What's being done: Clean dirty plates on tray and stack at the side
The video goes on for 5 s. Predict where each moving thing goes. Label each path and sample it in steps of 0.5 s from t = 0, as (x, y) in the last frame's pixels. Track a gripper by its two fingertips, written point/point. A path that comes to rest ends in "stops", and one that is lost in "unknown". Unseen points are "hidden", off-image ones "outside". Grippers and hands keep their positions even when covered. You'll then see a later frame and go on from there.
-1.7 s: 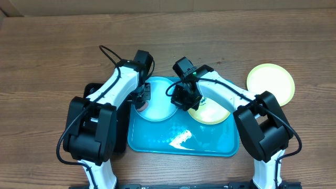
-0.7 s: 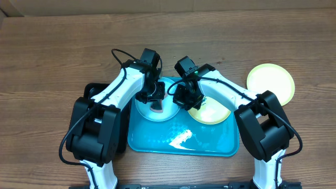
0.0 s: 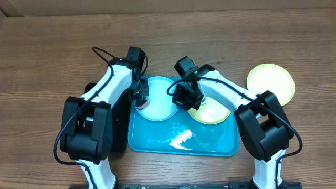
light blue plate: (157, 99) (158, 99) (158, 100) (159, 100) (159, 101) (160, 102) (176, 92) (174, 85) (173, 90) (173, 94) (173, 95)
green and pink sponge: (142, 101) (145, 94) (136, 82) (111, 111) (114, 130) (115, 128) stops
robot's left gripper: (138, 97)/(138, 97) (147, 84)/(147, 84) (133, 78)/(133, 78) (107, 108)/(107, 108) (110, 126)/(110, 126) (111, 124)/(111, 124) stops
robot's right gripper: (181, 108)/(181, 108) (182, 109)/(182, 109) (182, 109)/(182, 109) (182, 109)/(182, 109) (183, 109)/(183, 109) (185, 102)/(185, 102) (202, 90)/(202, 90) (200, 84)/(200, 84) (194, 87)/(195, 87) (194, 85)/(194, 85) (186, 88)/(187, 88)

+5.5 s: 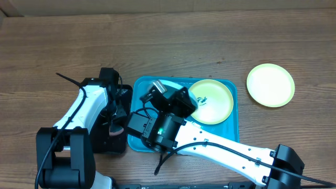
light blue plate: (172, 96) (171, 94) (216, 62) (282, 69) (275, 77) (270, 85) stops
yellow plate: (209, 102) (209, 102) (209, 102) (209, 102) (209, 102) (209, 102) (209, 102) (209, 102) (203, 100) (198, 99) (194, 99)
robot's right gripper: (187, 90)/(188, 90) (191, 95)/(191, 95) (245, 75)/(245, 75) (299, 89)/(299, 89) (289, 99)/(290, 100) (291, 94)/(296, 100) (252, 75)/(266, 83) (228, 96)/(239, 99) (225, 103)/(226, 104) (216, 104)/(216, 104) (216, 106)/(216, 106)

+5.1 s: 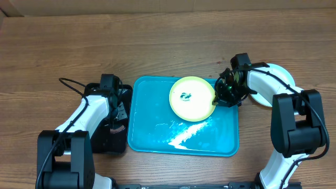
yellow plate: (193, 99) (193, 99) (193, 99) (184, 102) (175, 104) stops
green and pink sponge: (117, 125) (116, 118) (124, 104) (155, 96) (168, 100) (171, 105) (180, 106) (165, 105) (170, 103) (178, 103) (180, 111)
robot's left gripper: (114, 121)/(114, 121) (110, 108)/(110, 108) (121, 99)/(121, 99) (159, 93)/(159, 93) (167, 96)/(167, 96) (168, 105)/(168, 105) (182, 105)/(183, 105) (161, 105)/(161, 105) (157, 99)/(157, 99) (182, 102)/(182, 102) (180, 111)/(180, 111)
robot's right gripper: (216, 106)/(216, 106) (215, 106)/(216, 106) (215, 106)/(215, 106) (210, 107)/(210, 107) (196, 110)/(197, 110) stops

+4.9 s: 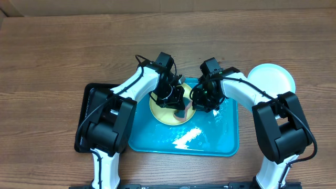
green and pink sponge: (183, 110) (169, 115) (163, 101) (165, 95) (179, 101) (189, 109) (179, 112) (159, 105) (145, 89) (132, 72) (126, 89)
robot's left gripper: (183, 109)/(183, 109) (164, 114)/(164, 114) (152, 102)/(152, 102) (171, 95)/(171, 95) (185, 98)/(185, 98) (196, 109)/(196, 109) (180, 114)/(180, 114) (157, 97)/(158, 97) (159, 82)/(159, 82) (128, 69)/(128, 69) (113, 104)/(113, 104)

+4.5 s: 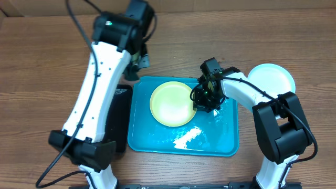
yellow plate: (173, 104) (174, 104) (174, 105) (174, 106) (179, 106) (188, 99) (197, 91) (204, 85) (209, 74) (205, 72) (199, 73)
green and pink sponge: (132, 72) (126, 89) (121, 105) (115, 121) (113, 120) stops
robot's left gripper: (128, 69)/(128, 69) (113, 104)/(113, 104) (109, 118)/(110, 117) (102, 123)/(115, 117) (95, 117)/(118, 105) (92, 108)/(117, 96) (96, 108)/(120, 95) stops
robot's right gripper: (197, 111)/(198, 111) (198, 111)/(198, 111) (198, 112)/(198, 112) (198, 112)/(199, 112) (203, 108)/(203, 108) (214, 96)/(214, 96) (224, 83)/(224, 83) (225, 78)/(225, 78) (219, 67)/(219, 67) (213, 69)/(213, 68) (206, 67)/(206, 67)

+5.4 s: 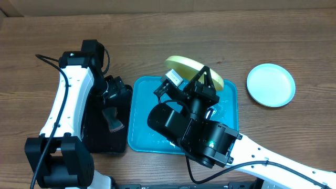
yellow plate: (194, 74) (197, 88) (253, 69) (260, 75) (267, 81) (271, 85) stops
robot's left gripper: (98, 110)/(122, 97) (98, 109)/(122, 96) (98, 109)/(122, 96) (98, 110)/(122, 96) (98, 110)/(122, 97) (97, 108)/(121, 96) (79, 78)/(105, 71) (51, 109)/(91, 101) (52, 125)/(92, 117) stops
robot's right gripper: (206, 69)/(206, 69) (224, 86)/(224, 86) (274, 88)/(274, 88) (291, 99)/(291, 99) (289, 96)/(294, 104) (287, 79)/(307, 99) (265, 47)/(298, 51) (262, 46)/(297, 45) stops

